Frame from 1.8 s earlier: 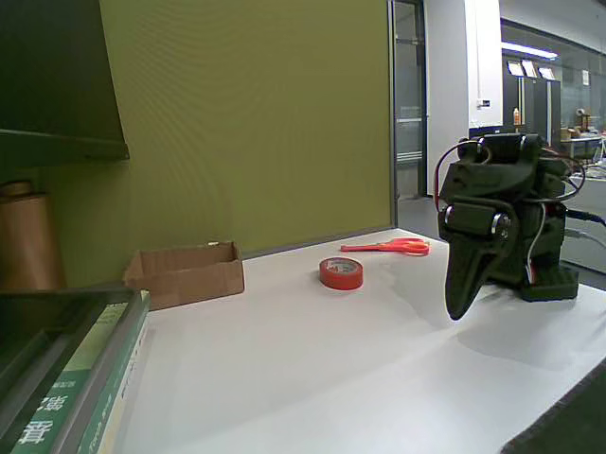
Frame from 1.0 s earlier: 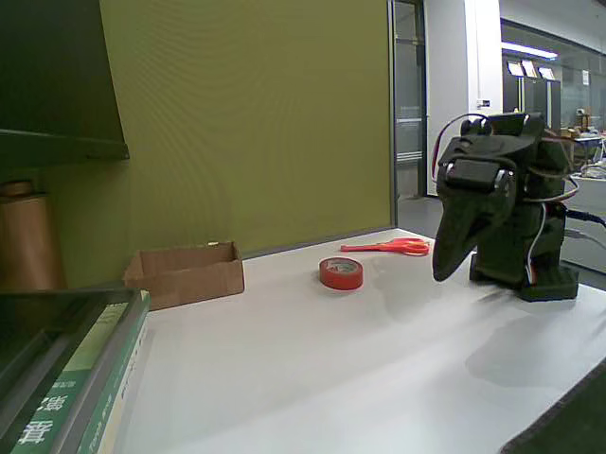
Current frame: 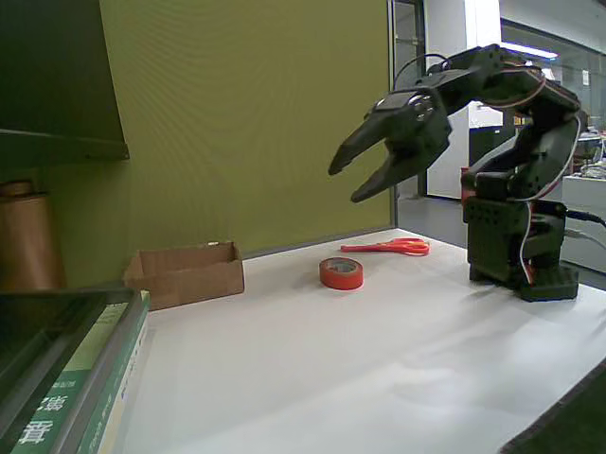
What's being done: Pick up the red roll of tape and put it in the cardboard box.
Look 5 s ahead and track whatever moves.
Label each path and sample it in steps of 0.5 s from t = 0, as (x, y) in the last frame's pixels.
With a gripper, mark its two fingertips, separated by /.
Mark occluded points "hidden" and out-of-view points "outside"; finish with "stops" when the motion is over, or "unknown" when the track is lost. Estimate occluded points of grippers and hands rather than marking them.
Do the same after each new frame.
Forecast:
black robot gripper: (330, 173)/(352, 200) (295, 175)/(319, 198) (270, 179)/(297, 199) (278, 191)/(306, 204) (296, 209)/(326, 213) (319, 231)/(350, 229) (333, 250)/(363, 244) (337, 261)/(367, 253) (339, 268)/(369, 258) (340, 272)/(370, 262) (344, 275)/(372, 265)

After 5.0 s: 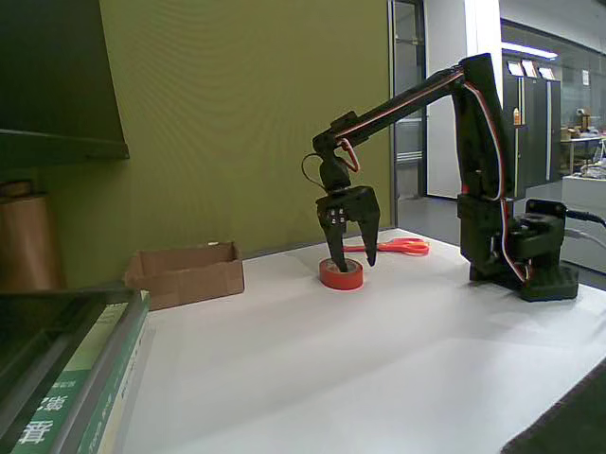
red roll of tape: (341, 273) (347, 274) (349, 276) (348, 276) (340, 277) (301, 253) (259, 227) (215, 202) (188, 213) (180, 219) (177, 226)
black robot gripper: (345, 275)/(372, 266) (357, 277)/(379, 272) (362, 277)/(374, 274) (361, 277)/(372, 275) (352, 273)/(364, 273) (312, 252)/(323, 256) (271, 228)/(281, 236) (227, 206)/(235, 216) (200, 218)/(208, 229) (192, 224)/(199, 234) (188, 231)/(195, 240)

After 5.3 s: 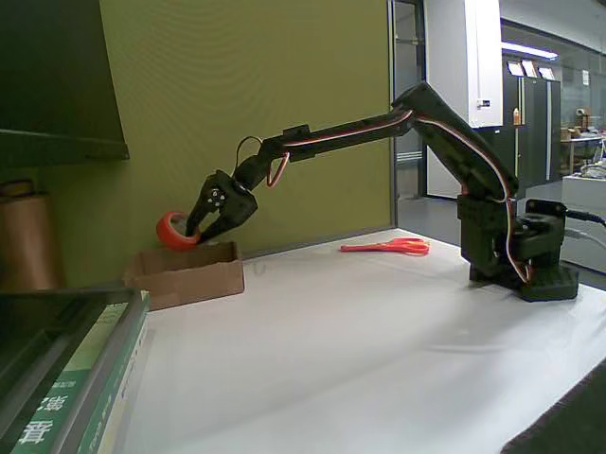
red roll of tape: (178, 231) (179, 240) (175, 256) (166, 283) stops
black robot gripper: (188, 236)/(197, 244) (189, 245)/(199, 253) (185, 245)/(199, 252) (172, 238)/(194, 248) (169, 215)/(189, 227) (180, 189)/(193, 198) (211, 173)/(215, 178) (250, 177)/(253, 182) (288, 181)/(291, 187) (345, 217)/(347, 223) (409, 263)/(411, 268)

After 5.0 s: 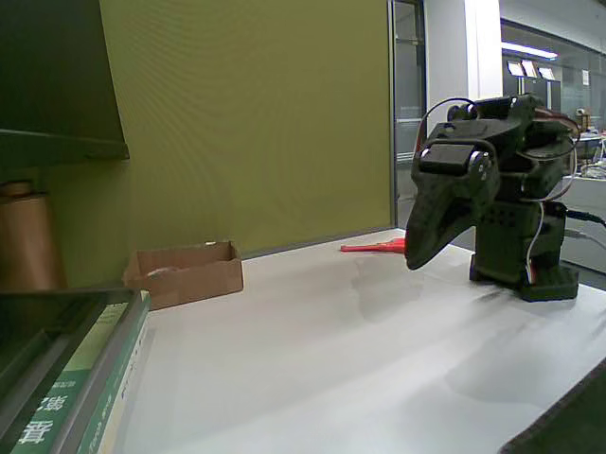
black robot gripper: (409, 263)/(411, 268) (421, 283)/(423, 288) (434, 304)/(436, 308) (427, 301)/(429, 306) (439, 307)/(441, 311) (454, 314)/(456, 317) stops

